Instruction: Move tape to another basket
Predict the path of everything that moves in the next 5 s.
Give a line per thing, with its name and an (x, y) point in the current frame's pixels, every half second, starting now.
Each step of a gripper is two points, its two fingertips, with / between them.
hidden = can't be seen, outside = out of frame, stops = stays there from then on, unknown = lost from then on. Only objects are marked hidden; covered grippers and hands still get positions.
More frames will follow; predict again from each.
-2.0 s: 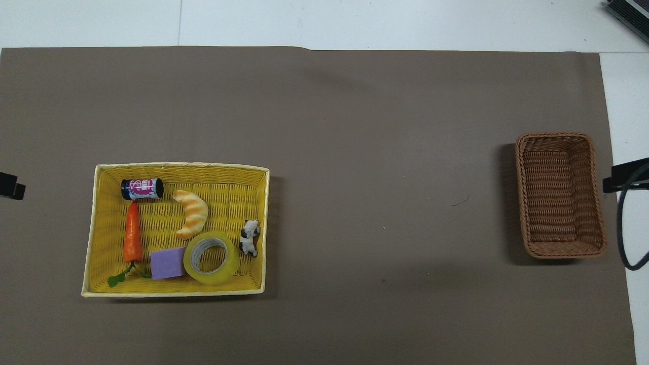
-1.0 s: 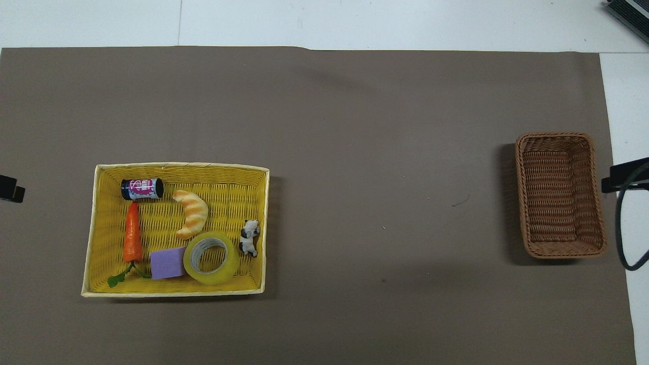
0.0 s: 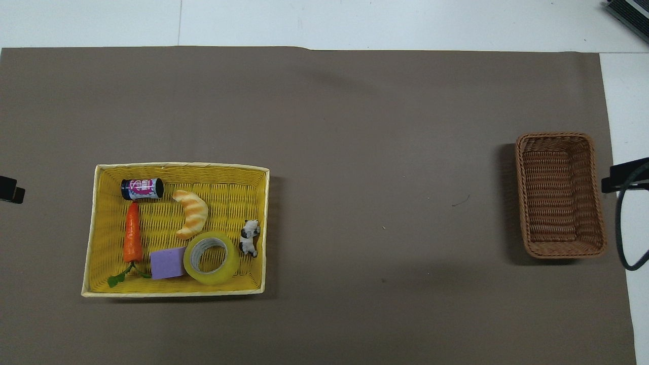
robot's left gripper: (16, 195)/outside (16, 195)/outside (18, 194)/outside (82, 190)/(27, 182) (137, 197)/(90, 191) (158, 206)/(113, 201) (205, 217)/(167, 212) (206, 230)/(176, 226) (211, 240)/(185, 234) (206, 254)/(180, 246) (205, 256)/(182, 249)

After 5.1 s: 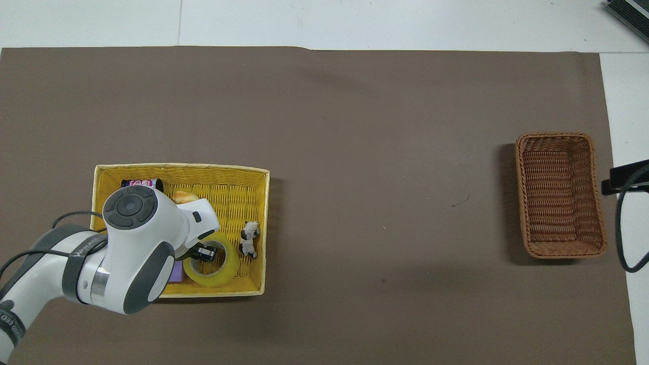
yellow tape roll: (211, 260) (212, 262) (209, 244) (194, 224) (205, 208) (272, 197) (324, 183) (359, 186) (382, 194) (392, 197) (396, 199)
robot's left gripper: (206, 256)/(183, 249) (198, 256)/(189, 253) (197, 239)/(188, 236) (171, 217)/(161, 215) (178, 205)/(167, 204) (253, 197)/(242, 198) (307, 187)/(296, 191) (339, 193)/(328, 198) (365, 204)/(354, 210) (371, 207)/(361, 213) (381, 188)/(345, 211)
robot's right gripper: outside/(608, 188) outside/(608, 188) outside/(607, 188) (613, 208)/(561, 202) (532, 215)/(485, 210) (451, 219)/(409, 205) (414, 227)/(375, 218) (407, 216)/(372, 203) (413, 208)/(380, 196) (400, 204)/(387, 199) (395, 203)/(395, 203)

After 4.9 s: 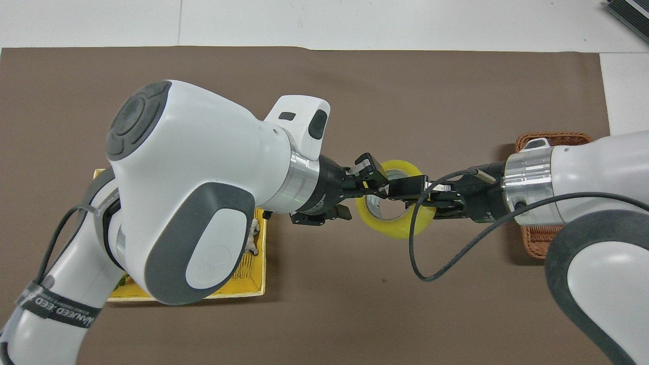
yellow tape roll: (396, 199) (397, 199) (453, 190) (558, 188) (593, 187) (574, 184) (561, 184) stops
robot's left gripper: (380, 192)/(351, 210) (343, 169)/(298, 193) (267, 154)/(223, 168) (192, 152)/(147, 163) (156, 149)/(107, 160) (154, 149)/(105, 159) (154, 150)/(104, 159) (146, 153)/(96, 163) (102, 158)/(51, 168) (65, 162)/(10, 167) (59, 161)/(1, 166)
robot's right gripper: (395, 203)/(395, 203) (395, 203)/(395, 203) (447, 195)/(447, 195) (572, 192)/(572, 192) (590, 187)/(590, 187) (568, 186)/(568, 186) (557, 186)/(557, 186) (557, 187)/(553, 186) (583, 171)/(567, 167) (617, 140)/(585, 140) (622, 132)/(578, 126)

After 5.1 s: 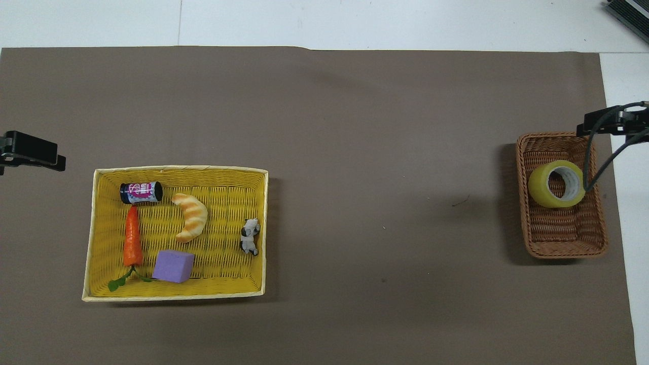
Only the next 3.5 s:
robot's left gripper: (59, 163)/(0, 168) (61, 168)/(3, 172) (61, 172)/(3, 176) (60, 174)/(1, 178) (54, 175)/outside (49, 187)/outside (42, 188)/outside (41, 188)/outside
robot's right gripper: (628, 138)/(582, 131) (616, 162)/(562, 150) outside/(593, 162) outside/(593, 173) (646, 200)/(584, 190) (643, 203)/(582, 193) (641, 202)/(580, 193) (632, 201)/(573, 196)

